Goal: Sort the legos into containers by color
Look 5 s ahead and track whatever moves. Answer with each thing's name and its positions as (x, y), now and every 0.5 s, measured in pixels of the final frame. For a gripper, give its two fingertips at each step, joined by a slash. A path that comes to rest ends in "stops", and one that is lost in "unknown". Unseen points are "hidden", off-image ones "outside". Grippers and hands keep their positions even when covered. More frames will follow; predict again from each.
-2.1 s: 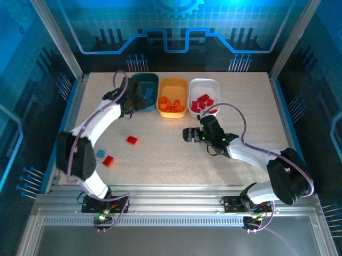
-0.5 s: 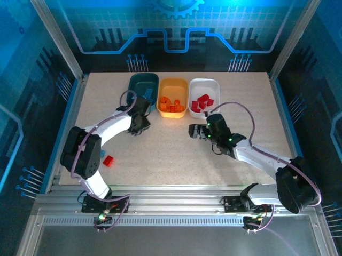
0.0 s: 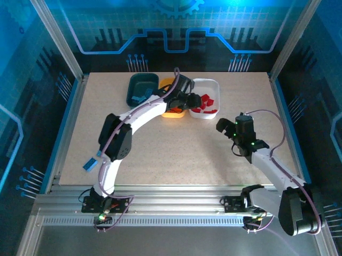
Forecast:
red lego brick: hidden (108, 161) (108, 161) (108, 161) (108, 159) (108, 159) (112, 155) hidden hidden (205, 106) (205, 107)
robot's left gripper: (194, 104)/(199, 103) (202, 96)/(216, 94) (156, 109)/(173, 103) (105, 165)/(113, 147) (107, 164)/(114, 149) (107, 166)/(114, 152) (108, 161)/(113, 153) (152, 117)/(159, 111) (196, 96)/(203, 92) (186, 102)/(201, 95) (101, 155)/(103, 136)
robot's right gripper: (222, 123)/(237, 131) (223, 124)/(238, 133) (214, 125)/(230, 132) (205, 128)/(222, 132) (205, 127)/(222, 132) (205, 127)/(222, 131) (206, 126)/(222, 131) (211, 124)/(227, 130) (218, 125)/(233, 133) (217, 125)/(232, 133) (211, 127)/(228, 133)

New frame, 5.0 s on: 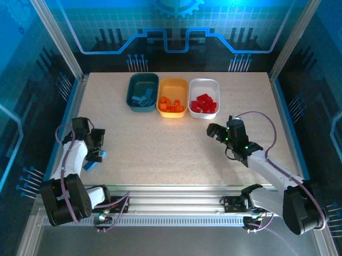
small blue lego brick: (101, 154) (102, 154) (102, 153) (110, 151) (115, 147) (116, 142) (120, 127) (138, 95) (138, 84) stops
robot's left gripper: (101, 155)/(103, 136) (96, 153)/(99, 136) (98, 154)/(100, 139) (111, 148)/(115, 134) (113, 157)/(120, 144) (113, 158)/(117, 150) (121, 122)/(125, 117) (138, 95)/(144, 89) (118, 121)/(129, 105) (99, 170)/(98, 152) (96, 171)/(88, 155)
robot's right gripper: (211, 127)/(228, 133) (211, 126)/(228, 132) (211, 126)/(227, 133) (211, 126)/(227, 132) (210, 126)/(226, 132) (210, 126)/(226, 132) (210, 126)/(226, 132) (209, 127)/(226, 133) (205, 129)/(221, 133) (202, 130)/(220, 132) (207, 135)/(227, 135)

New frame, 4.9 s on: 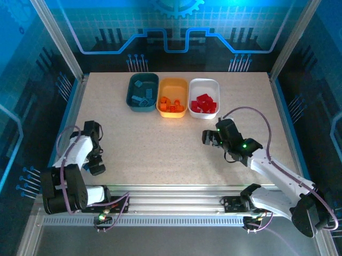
long blue lego brick: (90, 164) hidden hidden (99, 145) (119, 119) (142, 90) (139, 91) stops
robot's left gripper: (97, 171)/(90, 154) (94, 175)/(86, 162) (93, 173)/(89, 166) (90, 160)/(88, 155) (122, 105)/(123, 99) (139, 91)/(146, 83) (130, 89)/(144, 79) (108, 126)/(127, 124) (108, 124)/(127, 123) (107, 120)/(125, 118) (107, 120)/(125, 118)
robot's right gripper: (207, 134)/(226, 135) (202, 134)/(222, 134) (200, 136)/(220, 135) (199, 135)/(219, 134) (199, 131)/(219, 131) (208, 131)/(226, 134) (208, 124)/(226, 126) (206, 114)/(227, 109) (218, 127)/(236, 122) (222, 121)/(240, 118) (221, 120)/(239, 118)

